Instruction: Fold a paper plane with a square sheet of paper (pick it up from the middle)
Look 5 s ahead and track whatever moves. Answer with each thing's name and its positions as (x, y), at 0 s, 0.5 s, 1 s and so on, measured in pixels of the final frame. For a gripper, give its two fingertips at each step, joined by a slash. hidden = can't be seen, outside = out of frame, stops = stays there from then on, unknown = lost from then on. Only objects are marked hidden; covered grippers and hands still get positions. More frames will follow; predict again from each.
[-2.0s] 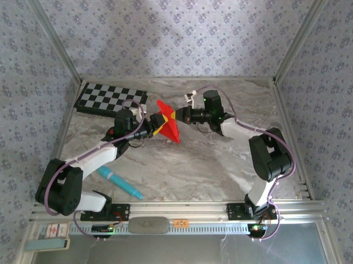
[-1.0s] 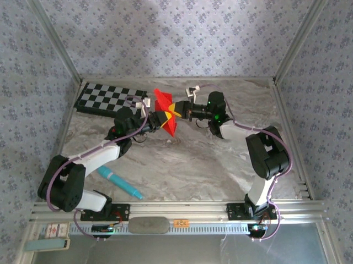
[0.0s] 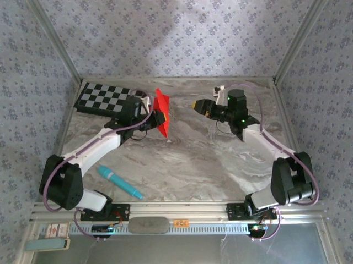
red folded paper: (162, 111) (154, 120) (154, 127) (157, 129) (157, 129) (158, 128) (160, 129) (165, 130) (173, 131) (176, 132) (180, 133)
robot's left gripper: (165, 118)/(165, 118) (159, 126)/(160, 126) (157, 134)/(159, 135) (162, 135)/(168, 137) (163, 138)/(170, 138) (136, 141)/(145, 136) (135, 141)/(145, 135) (137, 140)/(147, 134) (145, 142)/(153, 136) (154, 145)/(161, 141) (173, 140)/(173, 140)
robot's right gripper: (193, 105)/(198, 108) (205, 117)/(213, 120) (208, 120)/(216, 122) (208, 120)/(216, 123) (205, 124)/(213, 127) (168, 128)/(175, 128) (163, 129)/(168, 129) (169, 129)/(170, 129) (176, 131)/(176, 131) (182, 135)/(183, 136) (183, 136)/(183, 136)

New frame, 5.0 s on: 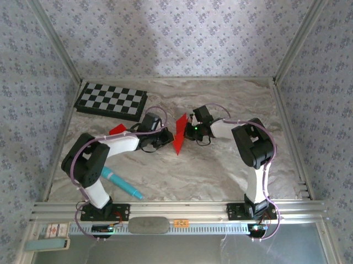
robot's left gripper: (173, 140)/(174, 139) (178, 140)/(178, 140) (181, 140)/(181, 140) (182, 142)/(182, 141) (181, 143)/(181, 143) (181, 143)/(181, 143) (181, 143)/(181, 143) (181, 143)/(181, 143) (178, 141)/(178, 141) (167, 141)/(176, 139) (171, 143)/(180, 148)
robot's right gripper: (183, 136)/(183, 136) (184, 136)/(186, 137) (193, 140)/(196, 142) (193, 137)/(199, 141) (192, 139)/(197, 143) (191, 139)/(195, 143) (193, 138)/(198, 142) (191, 138)/(194, 141) (191, 138)/(191, 139) (188, 137)/(188, 137) (190, 141)/(190, 141)

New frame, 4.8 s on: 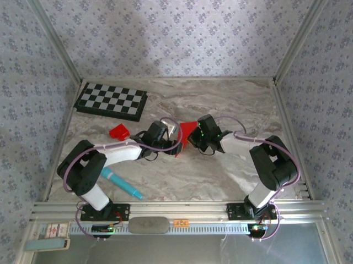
robot's left gripper: (169, 142)/(180, 146) (176, 141)/(183, 149) (179, 145)/(183, 151) (179, 148)/(182, 151) (180, 148)/(182, 152) (179, 148)/(182, 153) (178, 148)/(180, 151) stops
robot's right gripper: (189, 140)/(189, 140) (189, 142)/(190, 142) (190, 142)/(190, 142) (192, 139)/(195, 144) (193, 139)/(197, 146) (192, 143)/(193, 143) (192, 142)/(192, 142) (191, 142)/(192, 142) stops

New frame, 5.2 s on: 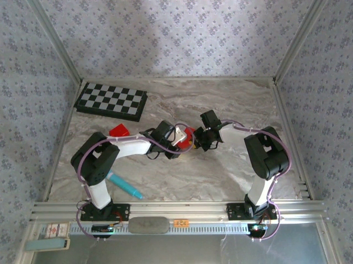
red folded paper: (185, 139) (184, 139) (183, 138) (181, 137) (180, 136) stops
robot's right gripper: (191, 144)/(191, 144) (190, 143)/(190, 143) (188, 138)/(194, 146) (193, 128)/(200, 137) (188, 129)/(194, 134) (179, 136)/(182, 138) (177, 135)/(179, 137) (177, 133)/(180, 135) (175, 135)/(177, 137) (174, 137)/(177, 138) (175, 138)/(177, 140)

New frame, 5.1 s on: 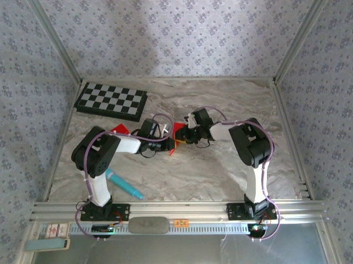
robot's left gripper: (175, 147)/(176, 147) (175, 147)/(175, 147) (175, 148)/(175, 148) (175, 148)/(175, 148) (175, 147)/(176, 146) (169, 151)/(172, 150) (173, 146)/(175, 146) (175, 147)/(176, 147) stops
robot's right gripper: (174, 138)/(177, 140) (174, 138)/(177, 139) (176, 139)/(179, 140) (174, 139)/(176, 140) (174, 139)/(176, 140) (174, 139)/(176, 140) (174, 139)/(176, 140) (174, 139)/(176, 140) (173, 138)/(175, 139) (174, 137)/(176, 138) (177, 131)/(179, 131)

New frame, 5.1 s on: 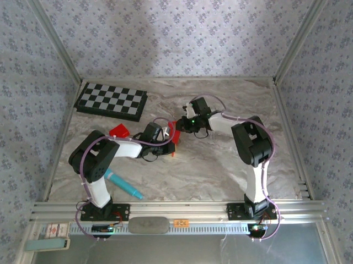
robot's left gripper: (175, 149)/(175, 149) (175, 149)/(175, 149) (175, 149)/(175, 149) (173, 145)/(174, 144) (174, 143)/(175, 143) (176, 142)/(176, 141) (173, 143)/(173, 143) stops
robot's right gripper: (176, 129)/(178, 129) (172, 129)/(175, 129) (171, 131)/(173, 131) (172, 131)/(174, 131) (175, 131)/(177, 131) (175, 131)/(177, 131) (178, 129)/(182, 130) (180, 131)/(182, 131) (177, 137)/(178, 137) (181, 134)/(182, 134) (202, 118)/(203, 119)

